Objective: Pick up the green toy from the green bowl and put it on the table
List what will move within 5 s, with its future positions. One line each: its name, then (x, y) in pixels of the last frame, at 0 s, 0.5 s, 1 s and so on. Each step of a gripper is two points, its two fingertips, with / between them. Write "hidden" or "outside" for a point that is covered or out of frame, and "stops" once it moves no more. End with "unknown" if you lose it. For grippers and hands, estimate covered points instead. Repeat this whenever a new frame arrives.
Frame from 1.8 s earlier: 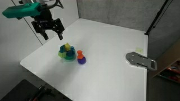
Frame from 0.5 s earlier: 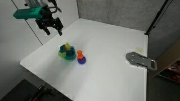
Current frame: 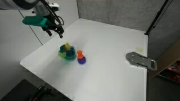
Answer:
teal green toy: (63, 49) (63, 49) (63, 49) (63, 49) (63, 49) (63, 48) (62, 45) (64, 41) (71, 36) (81, 37) (91, 44)
gripper: (62, 38)/(52, 36) (61, 43)/(53, 41) (62, 47)/(55, 44) (63, 48)/(56, 45) (64, 49)/(57, 46) (63, 48)/(60, 47) (62, 46)/(61, 45) (62, 40)/(61, 39) (70, 34)/(69, 34) (82, 33)/(81, 33) (93, 38)/(92, 38)

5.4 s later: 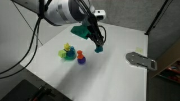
teal green toy: (99, 49) (96, 61) (94, 67) (95, 70) (96, 73) (95, 75) stops
gripper: (99, 46)/(98, 46) (96, 58)/(95, 58) (94, 65)/(93, 64) (95, 66)/(94, 65) (96, 70)/(95, 70) (96, 73)/(94, 71) (96, 67)/(89, 63) (94, 60)/(86, 56) (85, 51)/(76, 48) (73, 45)/(64, 42) (66, 35)/(55, 32)

